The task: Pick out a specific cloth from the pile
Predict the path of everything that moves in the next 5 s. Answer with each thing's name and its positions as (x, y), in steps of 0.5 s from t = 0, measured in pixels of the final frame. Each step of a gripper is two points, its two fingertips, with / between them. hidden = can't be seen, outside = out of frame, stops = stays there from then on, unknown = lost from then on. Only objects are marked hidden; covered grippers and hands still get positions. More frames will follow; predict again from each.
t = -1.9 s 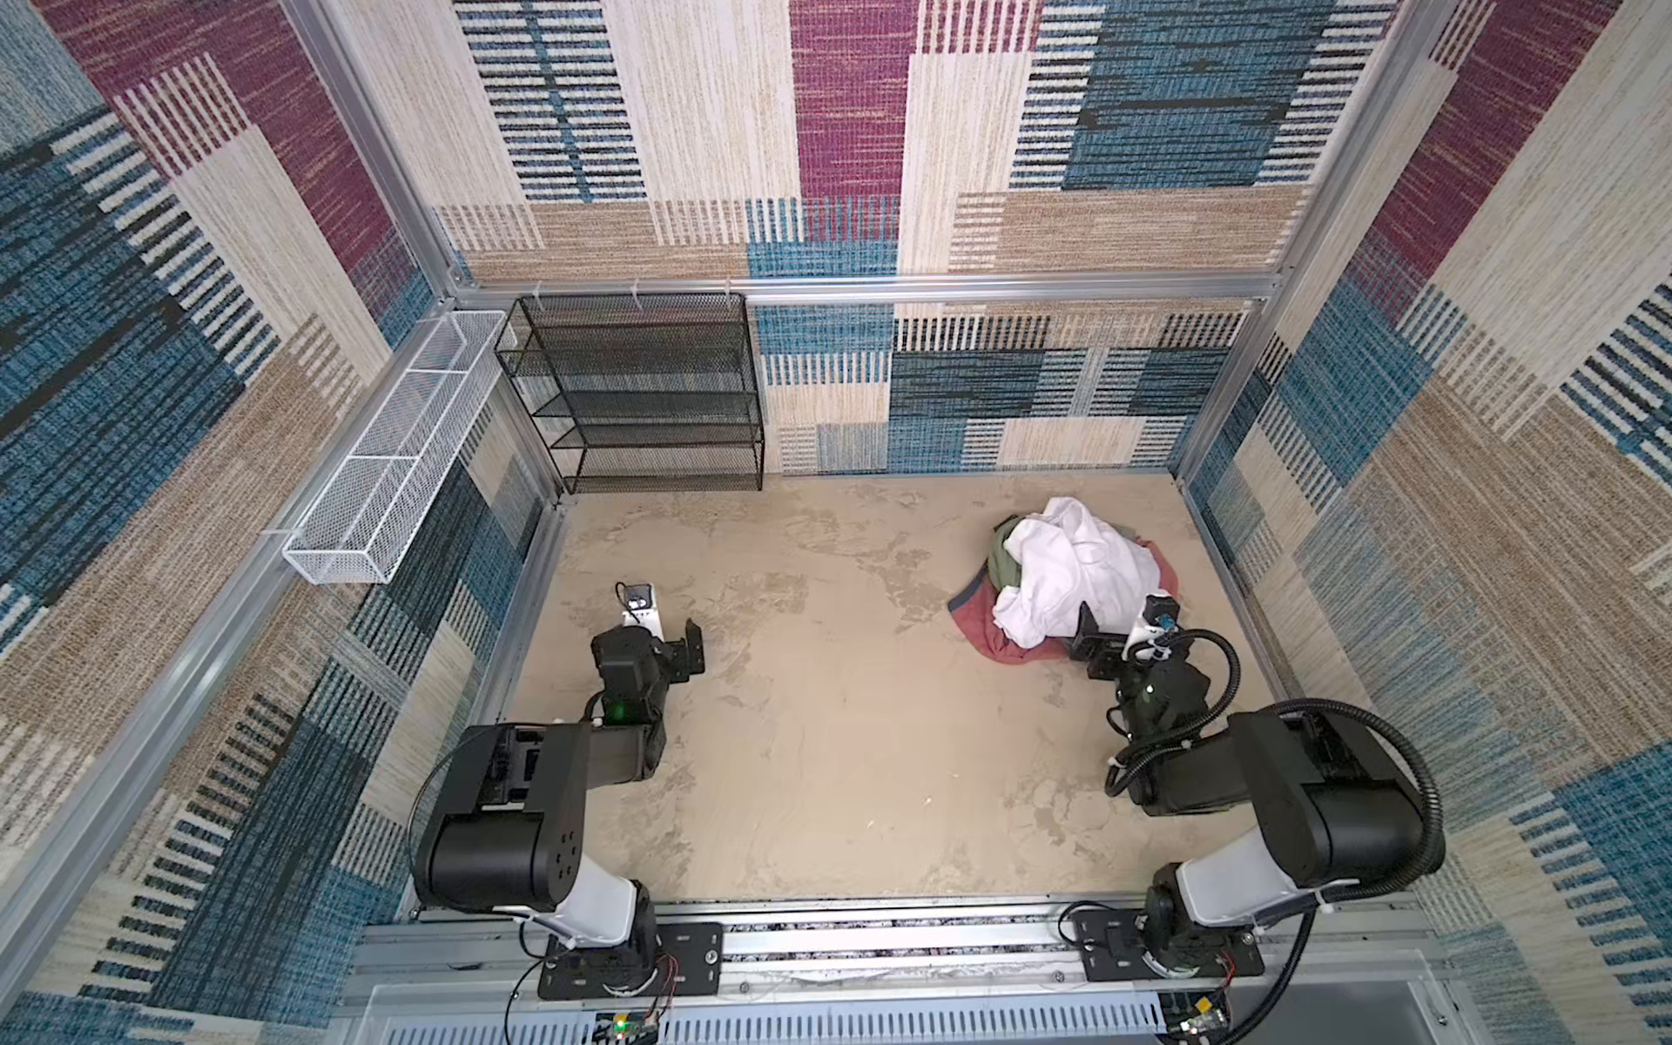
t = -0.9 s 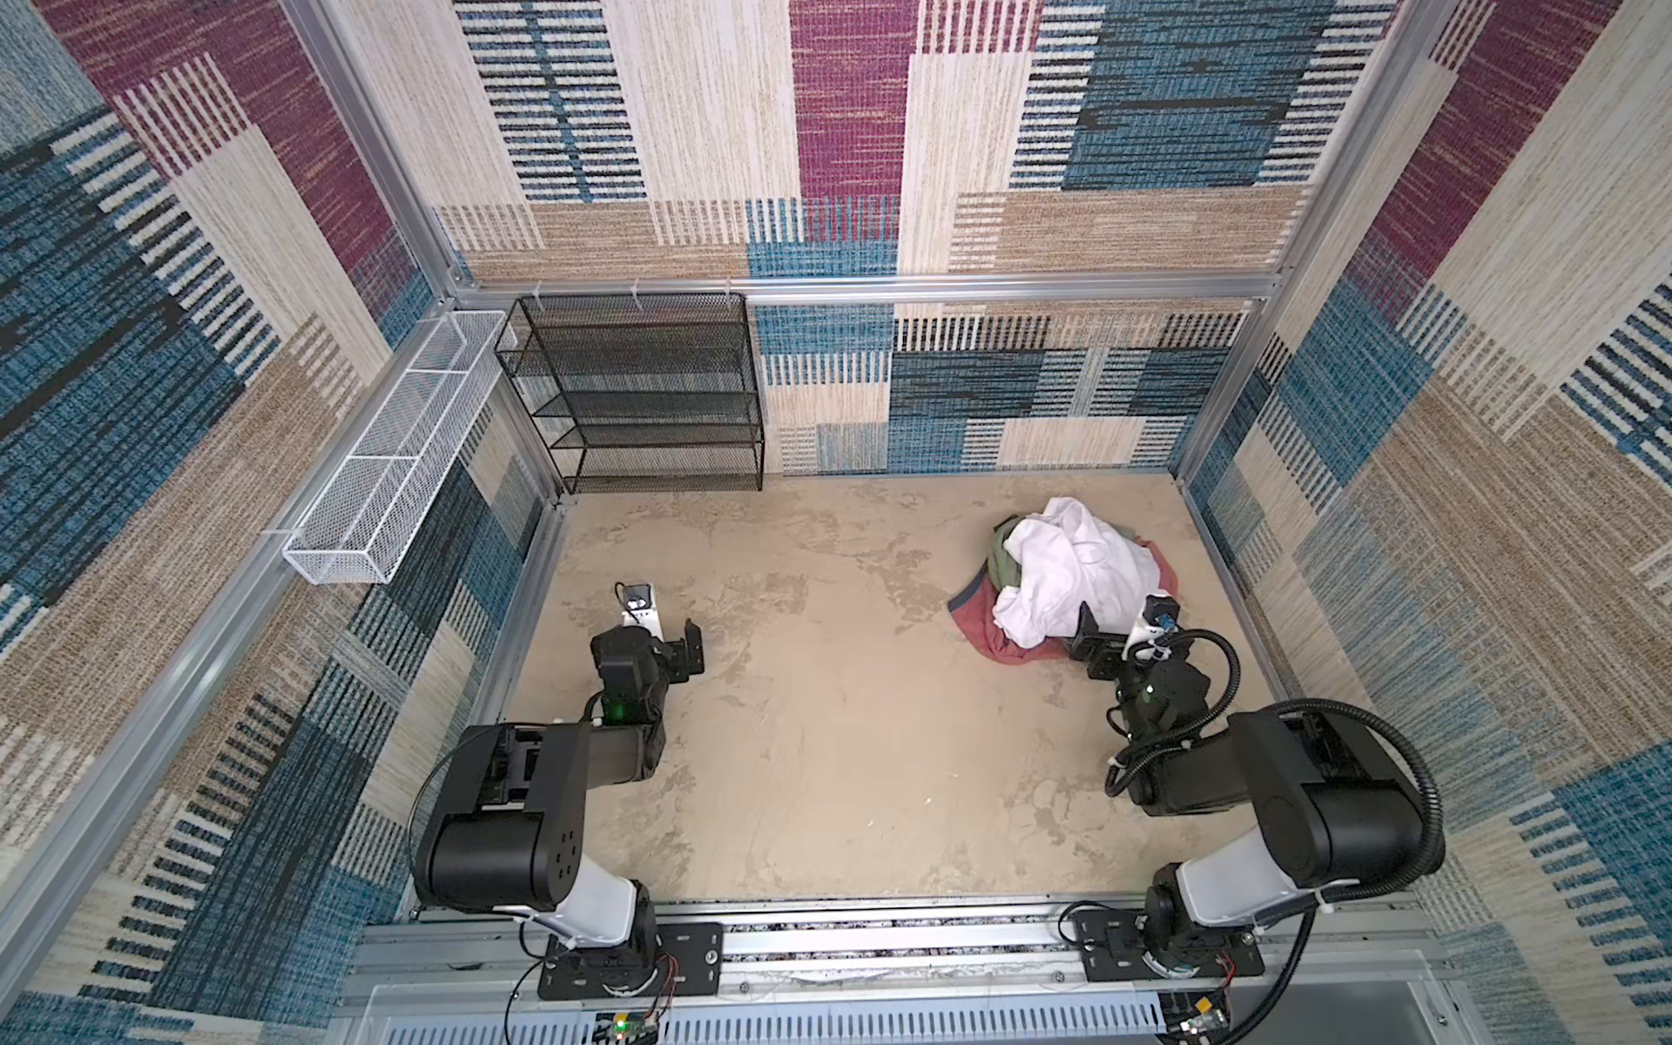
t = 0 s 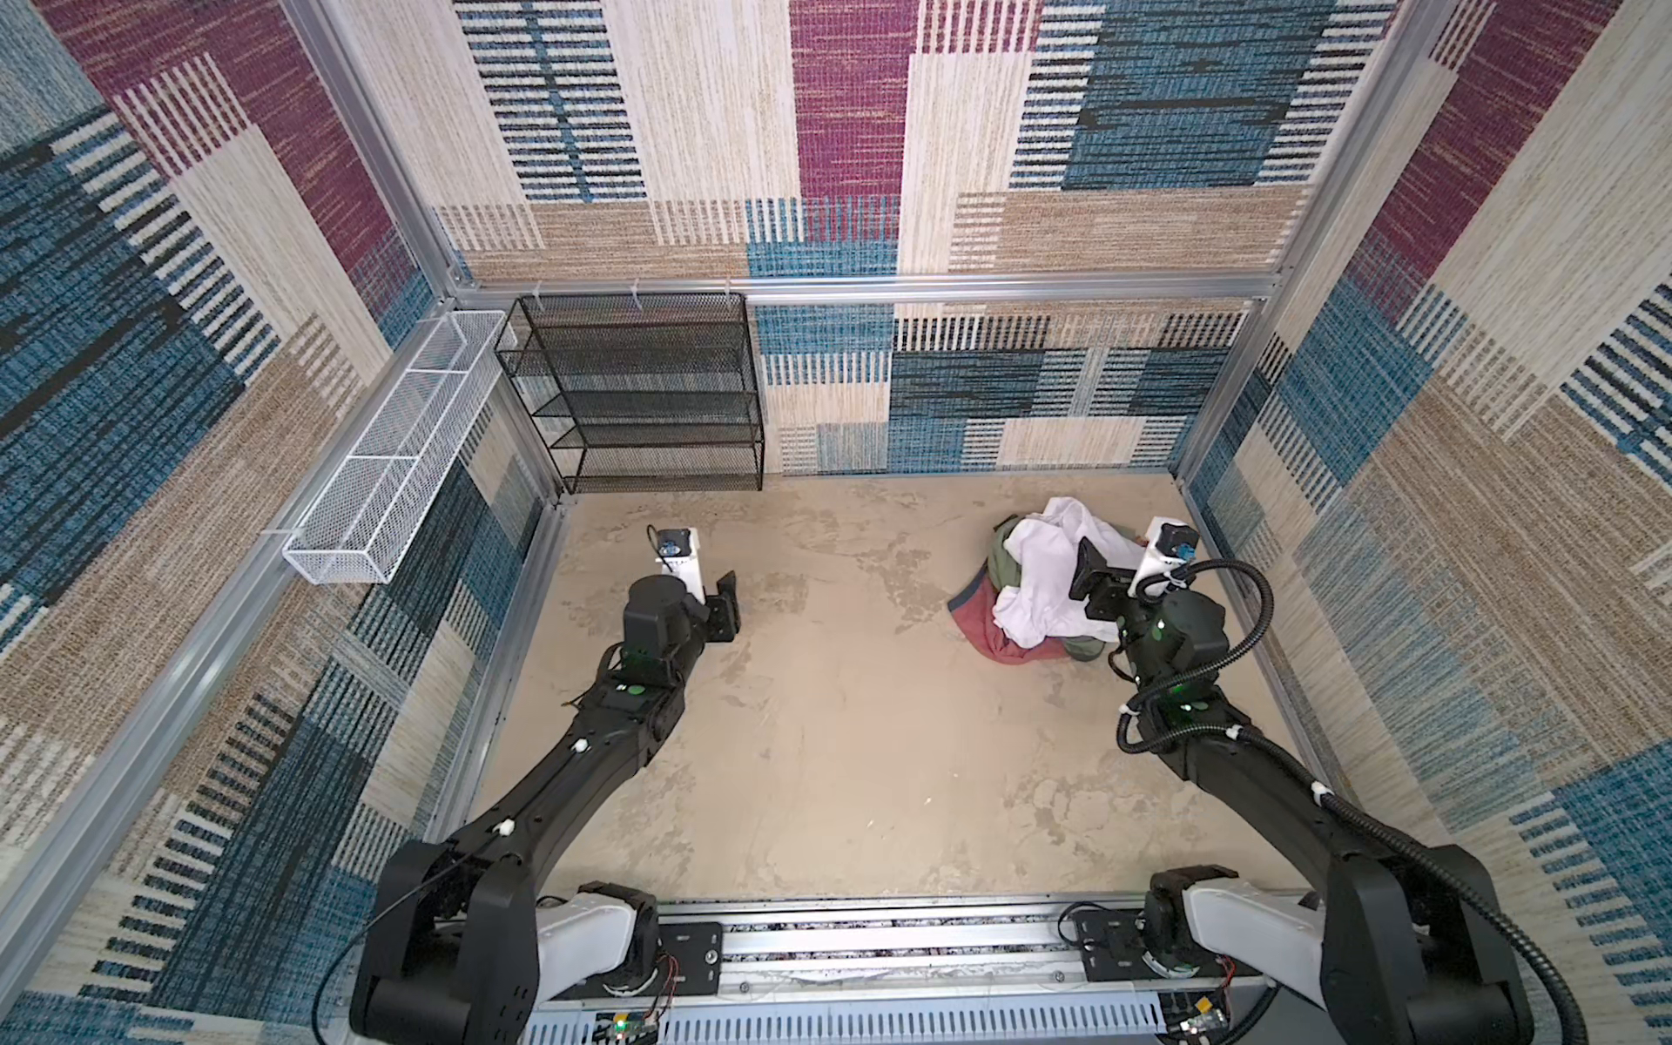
red printed shirt: (1053, 601) (1053, 601) (1053, 601) (1053, 601) (1054, 602) (1054, 601) (1045, 587) (1030, 567) (1022, 554) (1018, 542) (1009, 530)
olive green shirt: (1063, 580) (1063, 580) (1063, 580) (1063, 580) (1063, 580) (1065, 580) (1067, 574) (1070, 563) (1076, 559) (1082, 589) (1084, 612)
white cloth: (1071, 572) (1071, 572) (1071, 572) (1071, 572) (1071, 572) (1073, 571) (1079, 570) (1088, 572) (1095, 583) (1091, 614) (1083, 628)
robot's left gripper: (691, 577)/(733, 576) (886, 579)/(915, 584) (927, 598)/(954, 601) (939, 603)/(965, 605) (962, 605)/(980, 607) (967, 590)/(968, 590) (995, 531)/(997, 531) (1016, 488)/(1018, 488) (1031, 476)/(1033, 476) (1041, 449)/(1043, 449) (1045, 425)/(1047, 425)
robot's right gripper: (1084, 541)/(1146, 548) (1035, 564)/(1090, 567) (1026, 572)/(1079, 576) (1024, 569)/(1078, 573) (1022, 571)/(1076, 575) (1031, 568)/(1085, 572) (1036, 570)/(1092, 575) (1037, 560)/(1094, 565) (1042, 558)/(1100, 564) stops

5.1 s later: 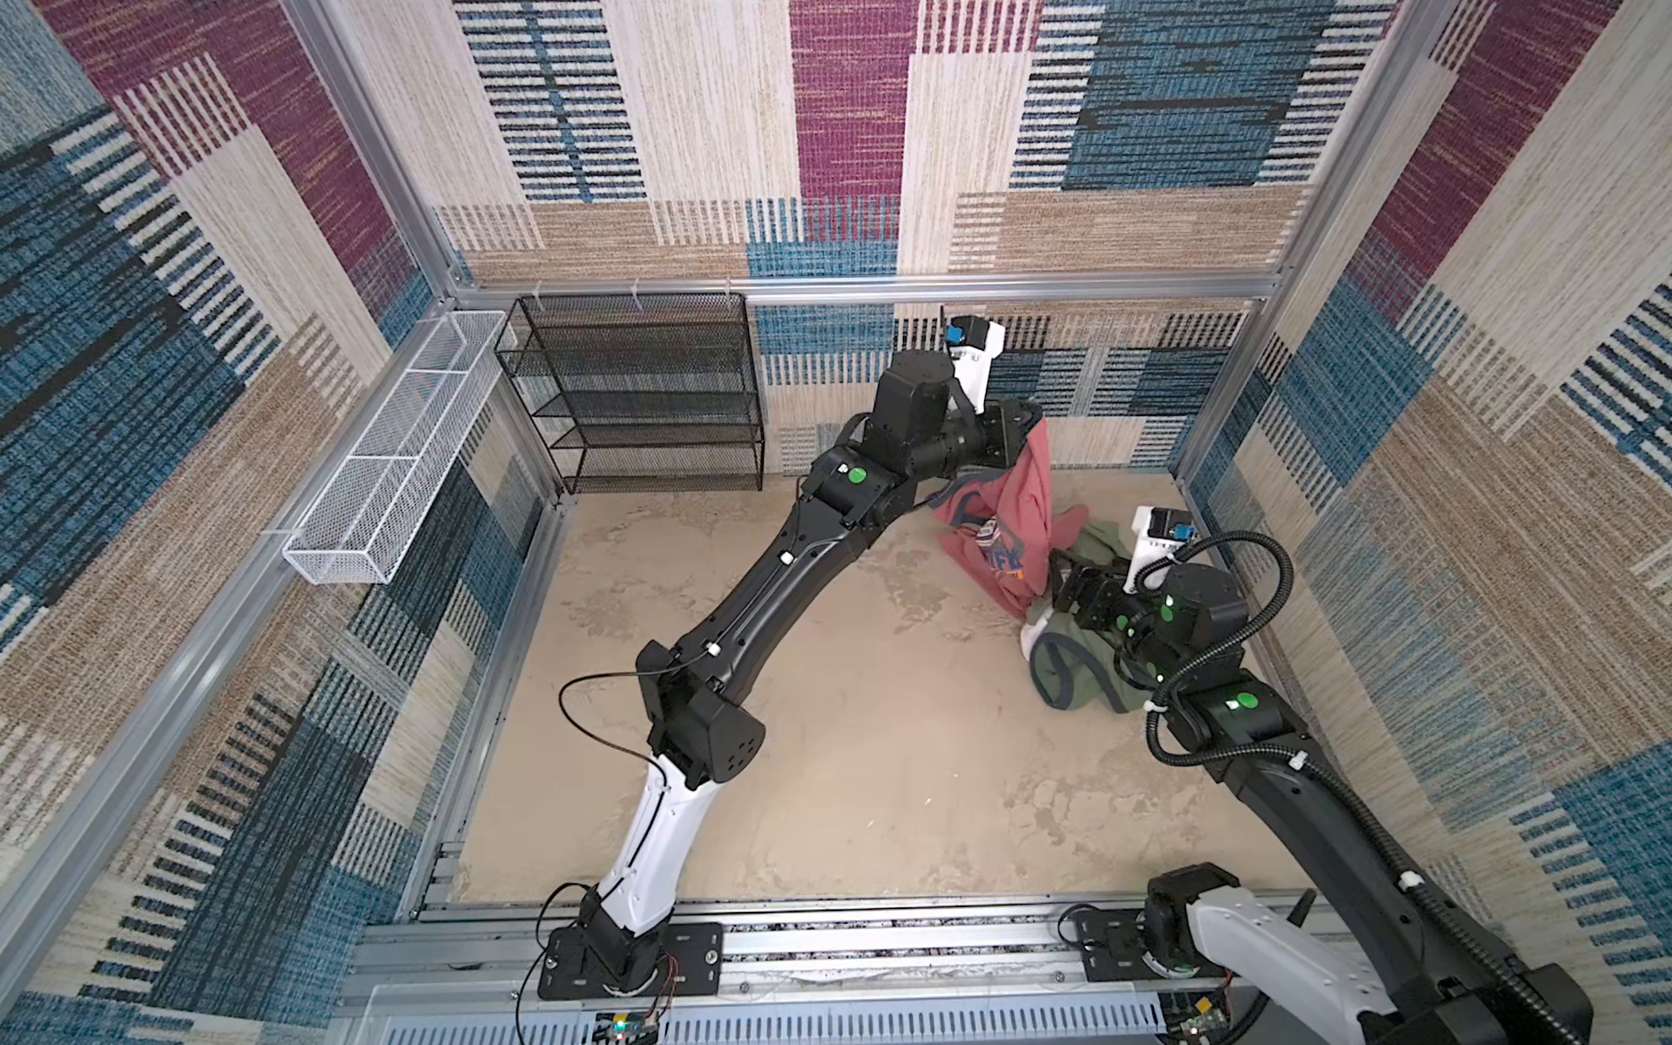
red printed shirt: (1006, 528) (939, 530) (870, 557) (774, 605) (754, 637) (739, 651) (728, 655) stops
robot's left gripper: (1037, 410)/(1039, 410) (981, 381)/(983, 381) (860, 388)/(862, 388) (730, 437)/(733, 437) (714, 501)/(717, 501) (642, 537)/(644, 536) (617, 578)/(619, 578) (608, 587)/(629, 577) (604, 591)/(631, 578) (639, 602)/(666, 591) (643, 607)/(670, 595)
robot's right gripper: (1053, 553)/(1112, 561) (1052, 555)/(1110, 563) (1030, 561)/(1082, 564) (977, 560)/(1025, 554) (918, 559)/(964, 547) (879, 560)/(924, 546) (873, 587)/(918, 570) (858, 623)/(902, 604) (810, 647)/(852, 626) (806, 662)/(847, 644) (809, 659)/(838, 647)

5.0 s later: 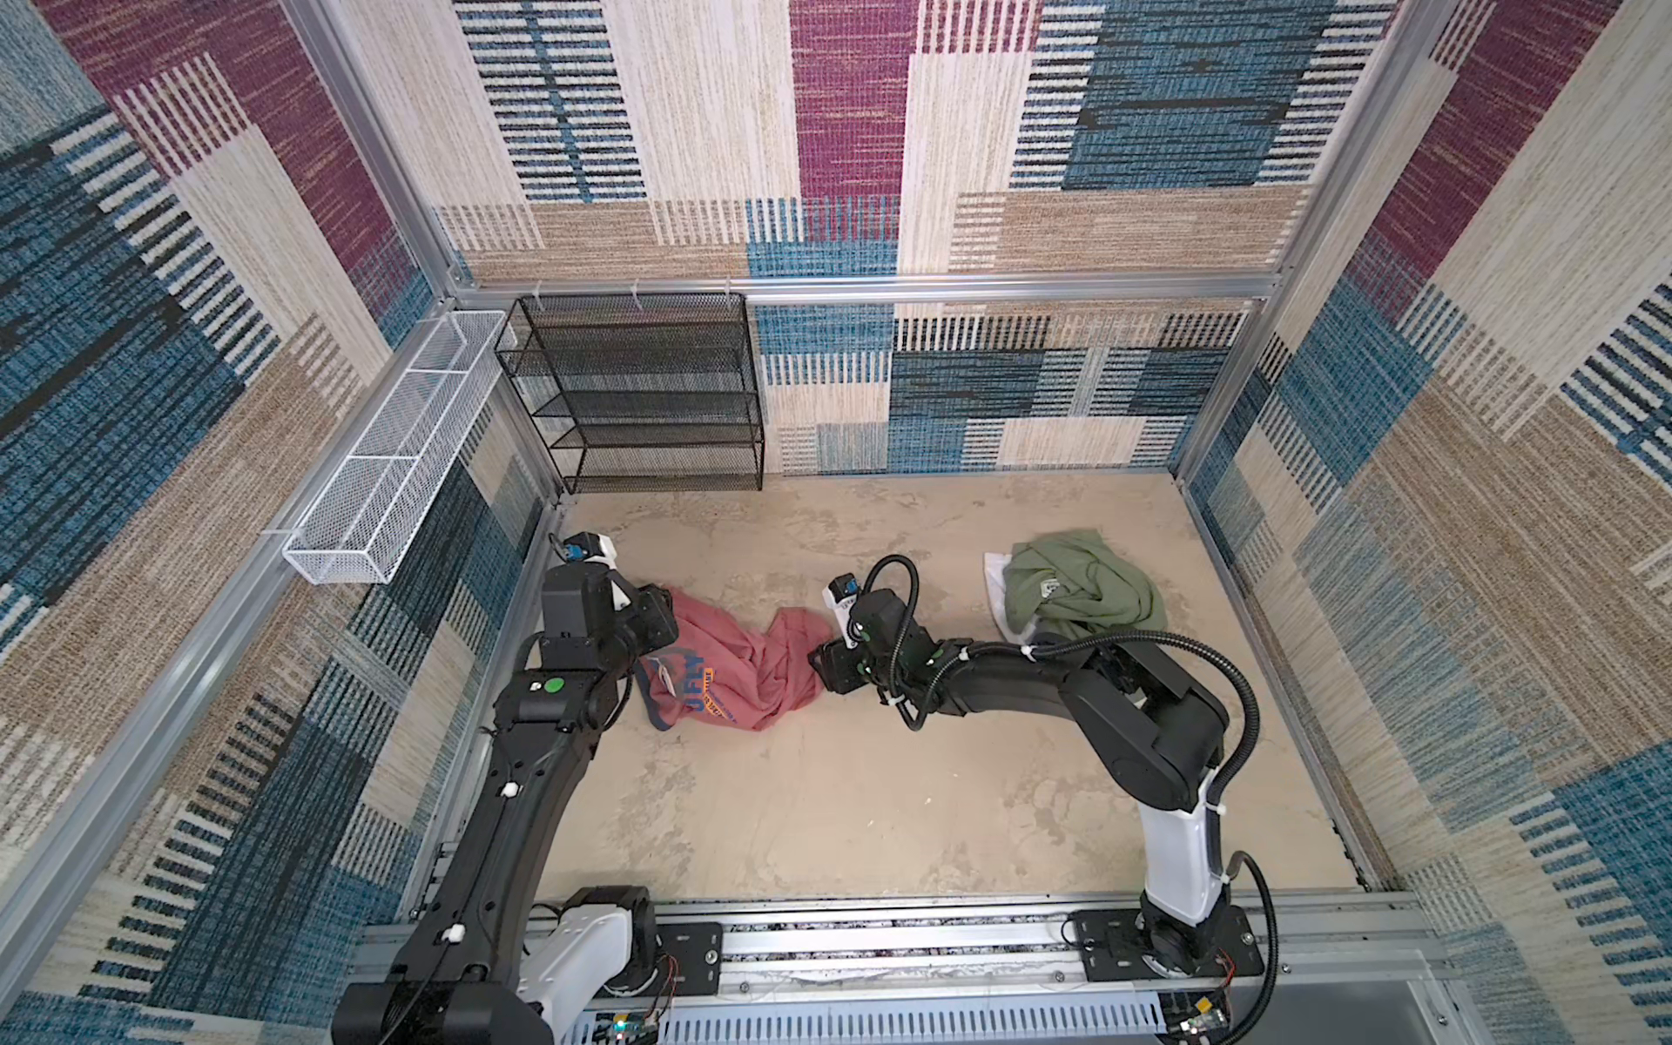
red printed shirt: (721, 658) (717, 655) (716, 653) (716, 653) (716, 653) (707, 653) (695, 653) (685, 655) stops
robot's left gripper: (643, 606)/(669, 595) (706, 617)/(732, 610) (804, 651)/(828, 650) (819, 660)/(839, 659) (828, 655)/(828, 655) (814, 597)/(815, 597) (705, 572)/(707, 572) (625, 604)/(627, 604) (601, 622)/(602, 621) (602, 648)/(603, 647) (609, 656)/(610, 656)
robot's right gripper: (809, 658)/(838, 647) (806, 654)/(842, 640) (872, 633)/(914, 622) (890, 625)/(933, 616) (897, 621)/(941, 611) (900, 615)/(946, 605) (902, 613)/(948, 603) (897, 619)/(941, 609) stops

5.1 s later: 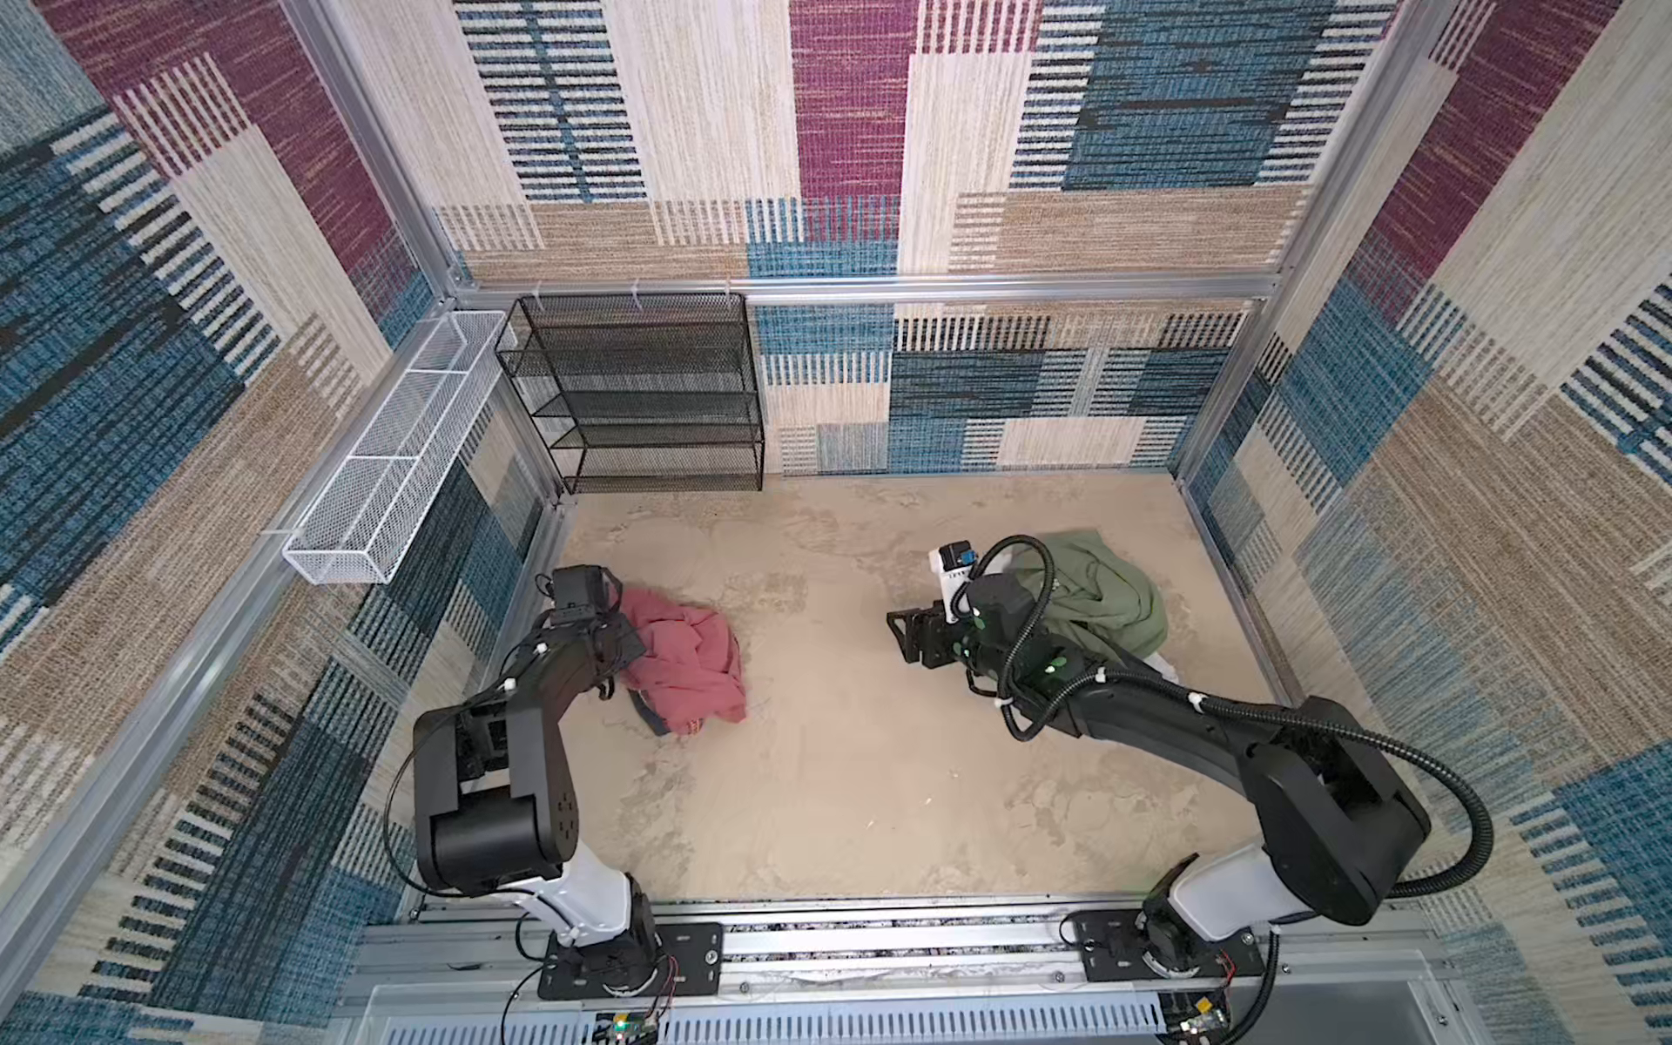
red printed shirt: (671, 656) (671, 656) (671, 656) (656, 653) (636, 649) (619, 642) stops
robot's left gripper: (611, 655)/(611, 654) (584, 643)/(606, 629) (679, 644)/(701, 636) (690, 665)/(709, 659) (648, 669)/(664, 660) (635, 656)/(652, 646) (629, 619)/(675, 602) (608, 626)/(657, 616) (613, 639)/(661, 632) (638, 638)/(684, 635) (644, 626)/(689, 624)
robot's right gripper: (889, 617)/(933, 606) (887, 612)/(932, 601) (884, 613)/(928, 603) (889, 616)/(933, 605) (890, 610)/(937, 599) (887, 612)/(933, 600) (948, 570)/(1008, 562) (1078, 583)/(1147, 591) (1092, 598)/(1161, 612) stops

